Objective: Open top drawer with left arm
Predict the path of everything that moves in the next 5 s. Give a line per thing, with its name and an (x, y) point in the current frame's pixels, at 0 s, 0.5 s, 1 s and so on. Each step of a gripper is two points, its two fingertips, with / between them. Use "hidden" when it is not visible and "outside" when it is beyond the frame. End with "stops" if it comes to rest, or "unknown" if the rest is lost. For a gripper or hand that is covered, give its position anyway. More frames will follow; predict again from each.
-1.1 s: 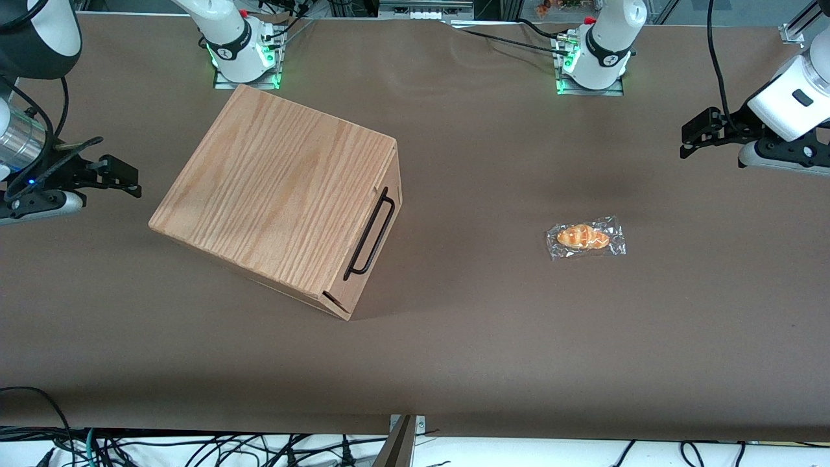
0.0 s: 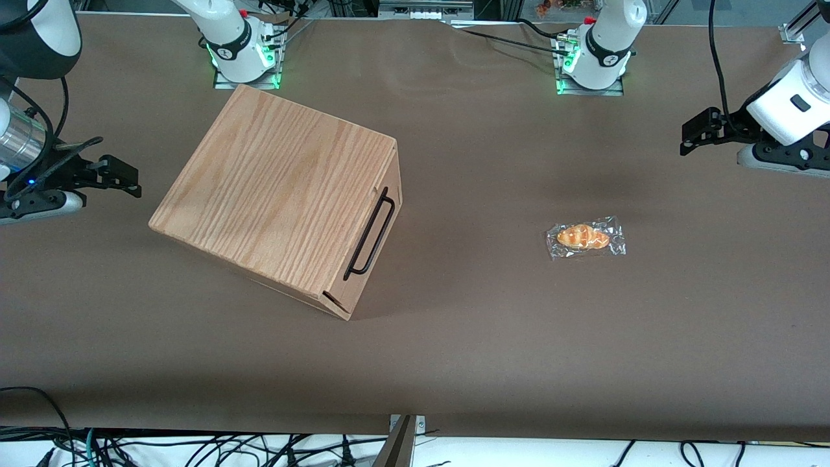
wooden top drawer with black handle: (293, 204) (293, 204) (293, 204) (293, 204) (293, 204) (293, 204) (293, 204) (293, 204) (293, 204) (297, 205) (313, 211)
gripper: (684, 150)/(737, 157) (683, 151)/(736, 158) (682, 150)/(735, 157) (616, 145)/(664, 160) (496, 176)/(540, 195) (421, 212)/(462, 230) (381, 230)/(419, 248) (375, 229)/(413, 247) (374, 232)/(412, 249) (376, 235)/(412, 253) (391, 242)/(427, 260)

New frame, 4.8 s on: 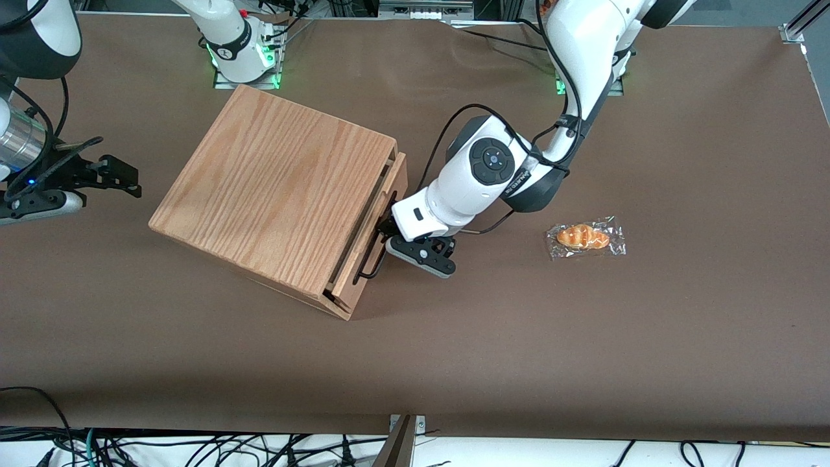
wooden top drawer with black handle: (302, 208) (336, 219) (362, 229) (383, 237) (388, 238) stops
gripper: (384, 240)/(421, 258) (417, 250)/(454, 267) (443, 258)/(480, 274) (465, 265)/(502, 280) (469, 267)/(506, 281) (470, 265)/(508, 279) (468, 261)/(505, 272) (505, 232)/(544, 246) (583, 209)/(631, 223) (642, 164)/(699, 177) (674, 166)/(730, 172)

